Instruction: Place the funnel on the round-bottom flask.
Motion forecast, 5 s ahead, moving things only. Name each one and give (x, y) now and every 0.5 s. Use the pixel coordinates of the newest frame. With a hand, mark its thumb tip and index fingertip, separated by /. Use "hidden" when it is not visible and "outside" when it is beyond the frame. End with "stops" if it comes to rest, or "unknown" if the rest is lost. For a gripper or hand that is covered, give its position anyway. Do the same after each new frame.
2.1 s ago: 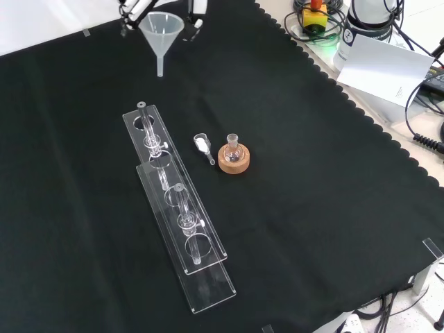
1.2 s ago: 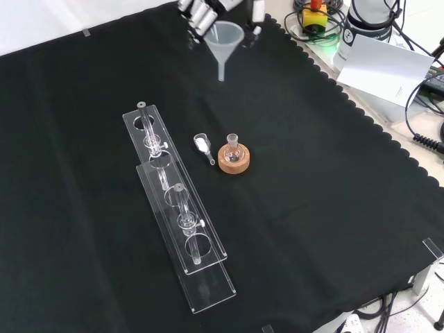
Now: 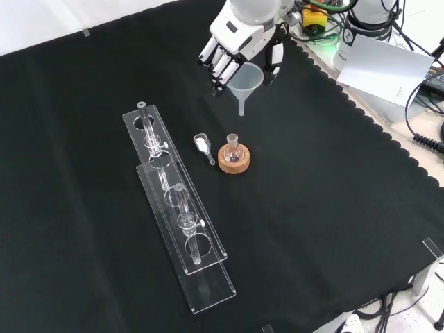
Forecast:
translucent plastic funnel: (244, 82) (236, 94) (233, 101) (233, 103) (234, 105) (234, 108) (234, 110) (234, 113) (233, 115) stops
white five-fingered robot hand: (266, 83)/(214, 92) (258, 94)/(207, 104) (255, 100)/(203, 111) (255, 102)/(204, 113) (256, 104)/(205, 116) (257, 106)/(205, 118) (256, 109)/(205, 121) (255, 111)/(205, 124) (253, 114)/(204, 127) stops

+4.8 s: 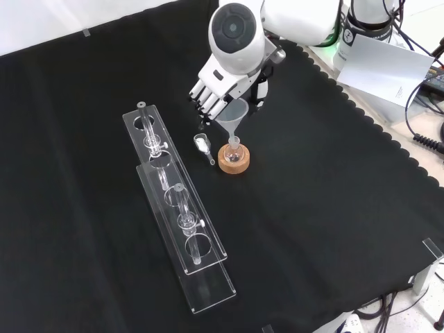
translucent plastic funnel: (231, 116) (232, 118) (232, 118) (233, 119) (233, 124) stops
white five-fingered robot hand: (251, 112)/(201, 127) (253, 114)/(203, 129) (253, 114)/(204, 129) (254, 114)/(205, 130) (256, 117)/(205, 132) (258, 119)/(204, 134) (262, 120)/(206, 134) (271, 126)/(216, 142) (273, 130)/(219, 147) (271, 129)/(218, 146) (268, 127)/(215, 143)

